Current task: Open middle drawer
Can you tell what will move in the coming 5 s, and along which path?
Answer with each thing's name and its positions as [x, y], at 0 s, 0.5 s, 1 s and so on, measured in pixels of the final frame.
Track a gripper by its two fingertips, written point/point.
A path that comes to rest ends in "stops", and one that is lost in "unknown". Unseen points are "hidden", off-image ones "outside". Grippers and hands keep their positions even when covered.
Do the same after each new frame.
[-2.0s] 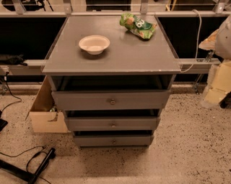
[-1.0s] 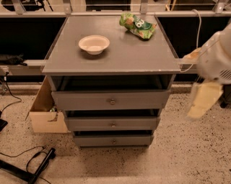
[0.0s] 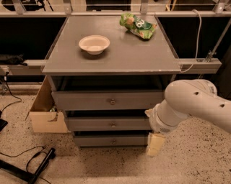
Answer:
gray wooden drawer with knob: [113, 120] [113, 120] [113, 120] [113, 120] [113, 120] [113, 120] [113, 120] [113, 120] [113, 121] [113, 124] [113, 126]
robot gripper: [151, 155]/[146, 112] [149, 155]/[145, 113] [148, 154]/[142, 117] [148, 151]/[141, 116] [148, 145]/[142, 113] [149, 142]/[144, 112] [148, 141]/[145, 112] [146, 138]/[145, 114] [146, 130]/[145, 119] [148, 130]/[147, 124] [150, 132]/[148, 126]

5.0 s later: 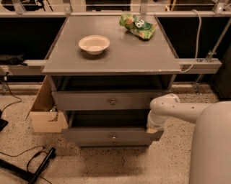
gray wooden drawer with knob: [113, 126] [112, 126] [112, 126] [112, 126] [112, 126] [112, 126] [112, 126] [112, 126] [112, 127] [112, 130] [113, 134]
robot gripper: [150, 132]/[148, 126] [152, 133]/[151, 127] [153, 133]/[151, 128] [153, 134]/[152, 125] [154, 138]/[152, 117] [152, 143]/[151, 118] [149, 147]/[149, 119] [151, 148]/[149, 121] [151, 148]/[148, 125] [151, 147]/[148, 131] [153, 151]/[149, 139]

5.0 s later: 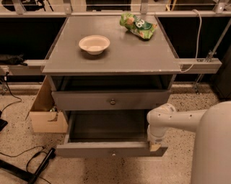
robot gripper: [153, 151]/[149, 139] [155, 152]/[151, 142] [156, 153]/[152, 142] [157, 153]/[153, 143] [157, 154]/[153, 143] [157, 154]/[153, 143] [157, 154]/[153, 143] [158, 161]/[152, 137] [158, 161]/[148, 133] [158, 163]/[146, 131] [160, 167]/[148, 134]

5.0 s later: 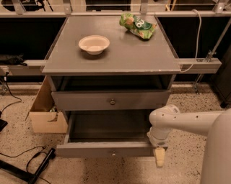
robot gripper: [160, 167]/[148, 134] [156, 174]/[148, 144] [154, 167]/[148, 147] [153, 162]/[148, 148] [153, 161]/[148, 148] [153, 160]/[148, 147] [152, 158]/[148, 147] [152, 158]/[148, 147] [152, 157]/[148, 147] stops

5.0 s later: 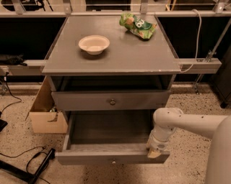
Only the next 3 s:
robot gripper: [151, 157]/[147, 147] [150, 157]/[147, 147] [149, 156]/[146, 147] [146, 170]/[143, 163] [145, 178]/[141, 171] [145, 183]/[140, 176] [151, 183]/[142, 165]

